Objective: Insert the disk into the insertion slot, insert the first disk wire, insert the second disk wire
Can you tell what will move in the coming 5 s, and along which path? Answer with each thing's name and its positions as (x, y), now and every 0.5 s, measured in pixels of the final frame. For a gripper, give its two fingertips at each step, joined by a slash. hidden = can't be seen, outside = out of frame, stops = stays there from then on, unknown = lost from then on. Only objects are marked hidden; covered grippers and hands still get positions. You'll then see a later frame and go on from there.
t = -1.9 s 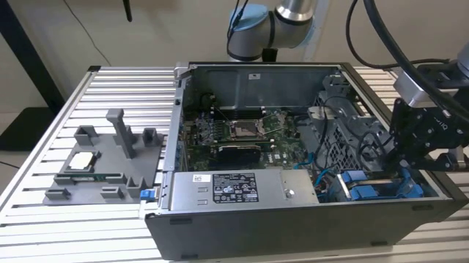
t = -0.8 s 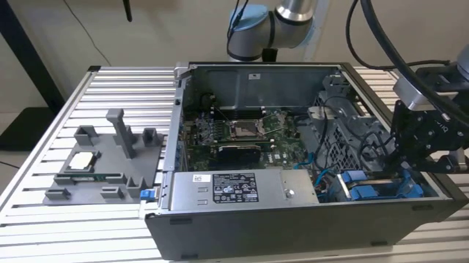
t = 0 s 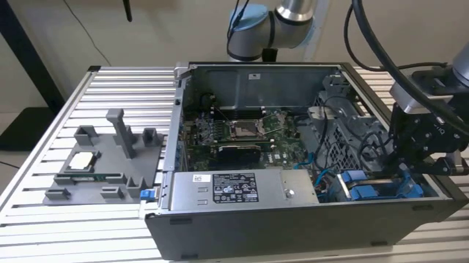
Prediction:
gripper: (390, 166)/(393, 171) (389, 168)/(392, 173) (386, 169)/(390, 175) (386, 166)/(391, 175) (392, 158)/(397, 167) (398, 149)/(404, 158) (400, 142)/(406, 151) (405, 139)/(411, 148) (413, 137)/(419, 146) stops

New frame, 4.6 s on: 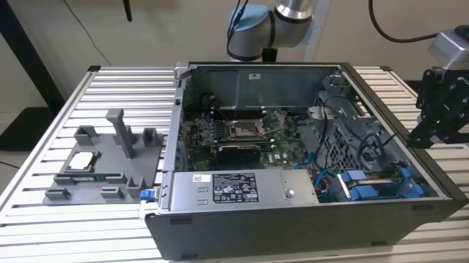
black disk cable: (376, 145) (375, 145) (375, 144) (374, 144) (374, 143) (372, 142) (371, 141) (370, 140) (368, 138) stops
gripper: (415, 138)/(422, 146) (414, 137)/(420, 146) (414, 137)/(420, 146) (412, 138)/(418, 147) (409, 133)/(414, 142) (409, 134)/(412, 139) (409, 135)/(411, 139) (406, 134)/(407, 137) (401, 132)/(403, 135) (389, 132)/(391, 136) (383, 135)/(385, 138)

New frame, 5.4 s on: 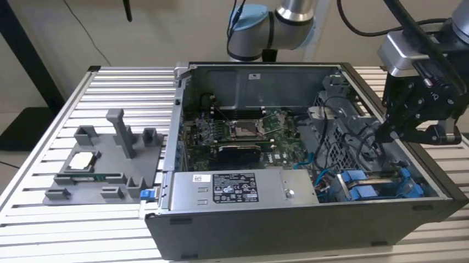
gripper: (382, 136)/(384, 139) (382, 136)/(384, 139) (382, 137)/(384, 140) (382, 138)/(383, 141) (380, 140)/(381, 143) (380, 142)/(382, 145) (381, 146)/(383, 150) (382, 149)/(384, 153) (382, 150)/(384, 153) (380, 152)/(382, 155) (380, 154)/(382, 157)

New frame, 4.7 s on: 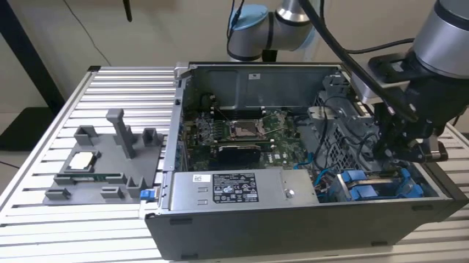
gripper: (380, 153)/(382, 156) (380, 155)/(382, 158) (381, 157)/(382, 160) (381, 159)/(383, 162) (382, 161)/(384, 165) (382, 163)/(384, 166) (382, 165)/(384, 168) (382, 166)/(384, 169) (382, 166)/(384, 170) (381, 168)/(383, 171) (380, 170)/(381, 173)

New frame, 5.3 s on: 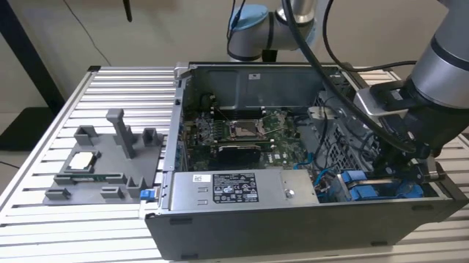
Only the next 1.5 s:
gripper: (379, 167)/(382, 174) (385, 159)/(389, 167) (391, 151)/(395, 158) (396, 145)/(400, 152)

